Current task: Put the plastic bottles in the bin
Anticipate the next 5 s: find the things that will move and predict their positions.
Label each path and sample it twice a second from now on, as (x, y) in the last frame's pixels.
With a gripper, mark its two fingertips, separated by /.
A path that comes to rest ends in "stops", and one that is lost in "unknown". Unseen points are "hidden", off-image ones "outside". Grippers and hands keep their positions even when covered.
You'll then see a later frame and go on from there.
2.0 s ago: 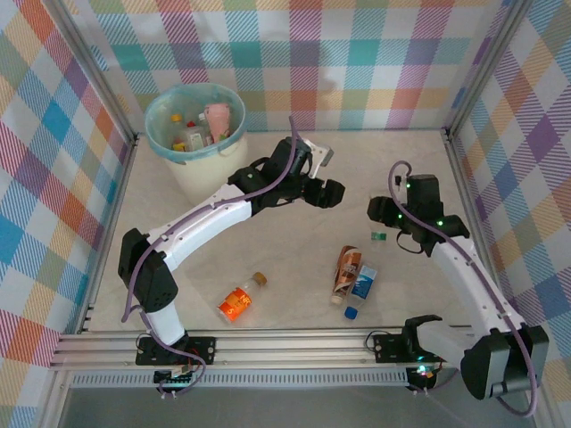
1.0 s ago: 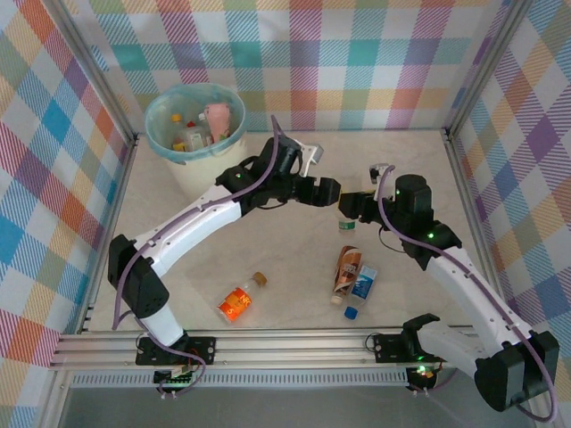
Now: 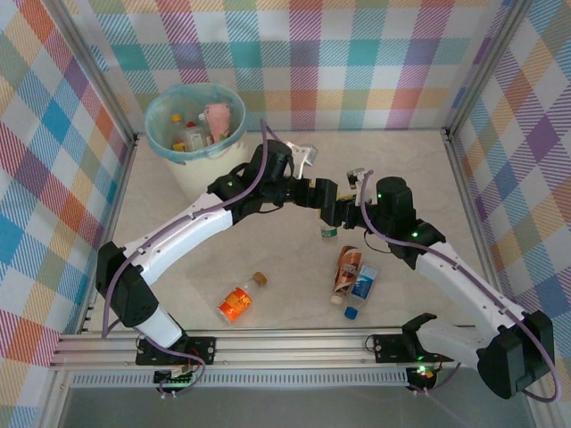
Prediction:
clear bottle with green label: (329, 212) (329, 212) (289, 162) (230, 120) (184, 109) (192, 118) (192, 119) (191, 123) stops
robot's left gripper: (314, 188)/(337, 192) (315, 190)/(331, 193) (298, 173)/(313, 175) (180, 80)/(202, 77) (157, 99)/(176, 93) (170, 98)/(187, 94) (169, 102)/(192, 95) (177, 106)/(192, 102) (173, 104)/(190, 99) (169, 102)/(186, 95) (246, 151)/(266, 156)
robot's right gripper: (318, 206)/(332, 201) (318, 206)/(333, 202) (316, 201)/(342, 194) (304, 183)/(326, 176) (266, 160)/(287, 153) (262, 169)/(284, 162) (261, 174)/(283, 167) (260, 179)/(282, 171) (260, 181)/(282, 174) (267, 188)/(292, 182) (321, 239)/(347, 238)

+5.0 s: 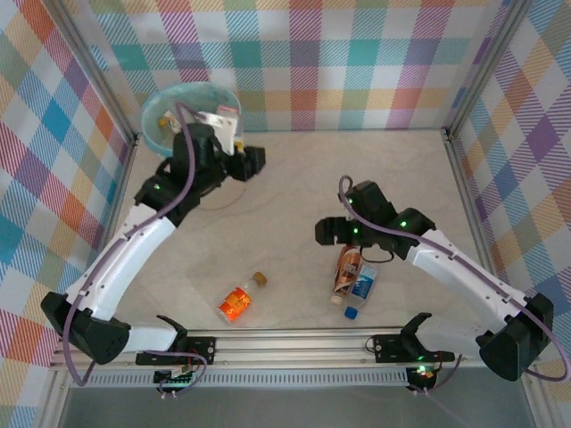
bottle with blue label and cap: (360, 291) (360, 291) (361, 291) (366, 291) (366, 272) (335, 225) (308, 210) (290, 192) (207, 107) (195, 100) (202, 110)
robot's left gripper: (240, 144)/(260, 148) (274, 205)/(291, 215) (280, 203)/(297, 212) (282, 198)/(300, 207) (286, 190)/(305, 198) (300, 190)/(323, 194) (310, 194)/(326, 195) (286, 174)/(300, 174) (181, 76)/(198, 70) (181, 81)/(196, 76) (183, 90)/(209, 84)
robot's right gripper: (319, 233)/(345, 232) (348, 271)/(380, 278) (351, 291)/(379, 297) (355, 290)/(375, 297) (361, 273)/(379, 278) (324, 226)/(340, 226) (303, 218)/(316, 214) (298, 212)/(320, 204) (285, 197)/(306, 188) (247, 163)/(268, 154) (235, 163)/(258, 159)

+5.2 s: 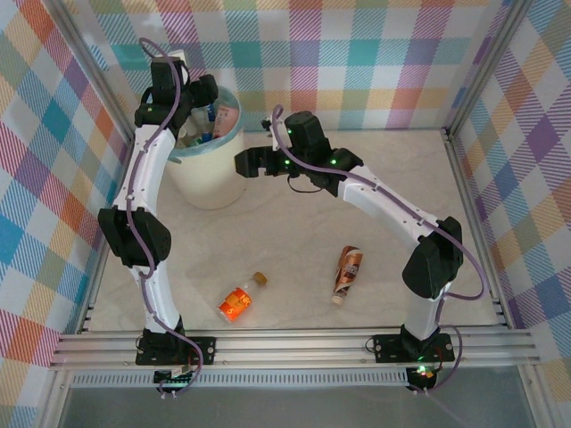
bottle with blue label and cap: (204, 113) (204, 114) (204, 115) (204, 118) (212, 120) (217, 124) (219, 128) stops
pink bottle: (226, 121) (225, 122) (225, 122) (223, 125) (214, 130) (208, 131) (205, 131) (209, 134) stops
robot's left gripper: (182, 90)/(207, 84) (186, 62)/(199, 58) (192, 79)/(203, 76) (196, 96)/(202, 94) (188, 102)/(201, 98) (184, 103)/(207, 97) (166, 87)/(187, 81) (198, 123)/(214, 120) (182, 98)/(208, 94) (246, 166)/(270, 174) (266, 185)/(289, 195)
robot's right gripper: (235, 164)/(259, 160) (234, 168)/(257, 164) (231, 179)/(254, 176) (232, 186)/(255, 183) (231, 186)/(254, 184) (234, 184)/(258, 181) (241, 184)/(266, 178) (253, 189)/(279, 184) (270, 183)/(300, 177) (335, 256)/(366, 257) (333, 275)/(356, 279)

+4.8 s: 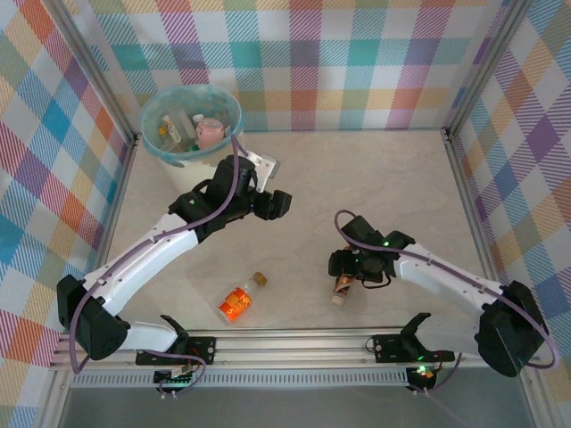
brown coffee bottle: (347, 275) (341, 268) (332, 250) (312, 224) (307, 218) (297, 202) (216, 110) (155, 116) (179, 129) (191, 134) (193, 136)
robot's left gripper: (265, 187)/(287, 197) (267, 187)/(290, 196) (271, 181)/(296, 188) (292, 186)/(316, 188) (303, 193)/(319, 194) (290, 176)/(306, 177) (197, 88)/(216, 84) (130, 97)/(148, 91) (141, 116)/(169, 107) (159, 103)/(177, 98) (175, 117)/(192, 112)
robot's right gripper: (335, 269)/(362, 273) (332, 275)/(350, 278) (325, 257)/(341, 257) (302, 227)/(316, 223) (298, 224)/(312, 220) (291, 216)/(317, 207) (290, 207)/(316, 197) (289, 208)/(314, 198) (288, 209)/(313, 199) (286, 210)/(311, 202) (285, 212)/(310, 203)

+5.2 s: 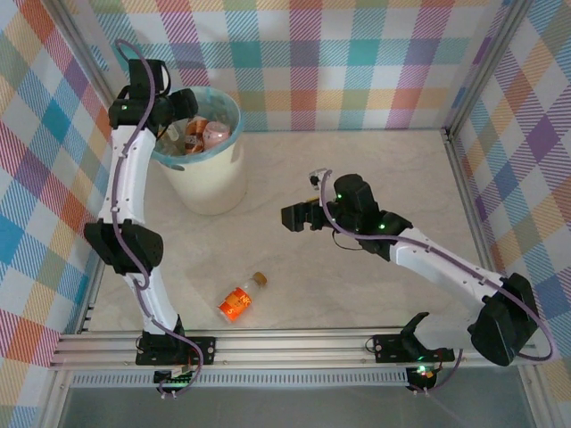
bottle with orange label: (240, 299) (240, 299) (240, 299) (240, 299) (241, 299) (249, 265) (256, 235) (262, 218) (265, 208) (248, 169) (211, 153)
robot's left gripper: (167, 109)/(189, 102) (152, 158)/(176, 150) (173, 215)/(195, 207) (177, 232)/(198, 224) (177, 234)/(198, 225) (182, 224)/(202, 215) (210, 190)/(231, 183) (228, 196)/(249, 189) (246, 198)/(258, 193) (223, 157)/(238, 153) (158, 103)/(177, 95)
robot's right gripper: (281, 212)/(305, 204) (266, 257)/(275, 232) (264, 304)/(251, 272) (255, 306)/(241, 277) (252, 300)/(244, 285) (257, 283)/(254, 269) (262, 241)/(266, 228) (267, 224)/(273, 213) (267, 222)/(273, 210) (270, 213)/(289, 186) (270, 209)/(291, 185)

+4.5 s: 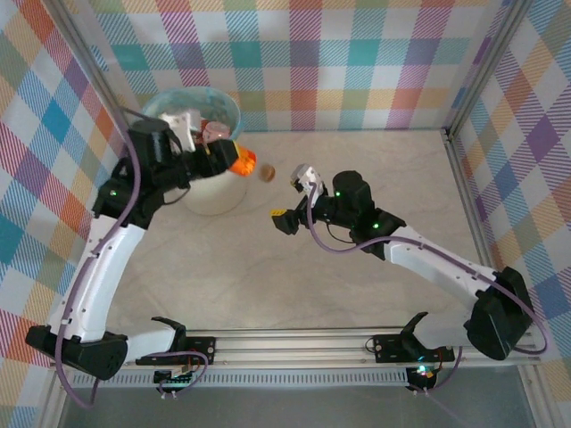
bottle with orange label: (245, 163) (209, 152) (173, 142) stops
robot's left gripper: (220, 152)/(235, 147) (156, 105)/(175, 97) (131, 122)/(151, 114) (160, 136)/(179, 132) (163, 134)/(193, 128) (144, 121)/(172, 113) (162, 191)/(191, 188) (150, 232)/(182, 222) (166, 229)/(196, 225) (182, 215)/(211, 214) (187, 213)/(217, 213)
robot's right gripper: (271, 211)/(290, 185) (269, 209)/(290, 185) (261, 210)/(280, 184) (262, 213)/(280, 188) (261, 218)/(279, 192) (262, 217)/(280, 192) (291, 194)/(317, 174) (347, 201)/(379, 193) (362, 217)/(392, 210) (372, 210)/(402, 207) (379, 204)/(408, 205)

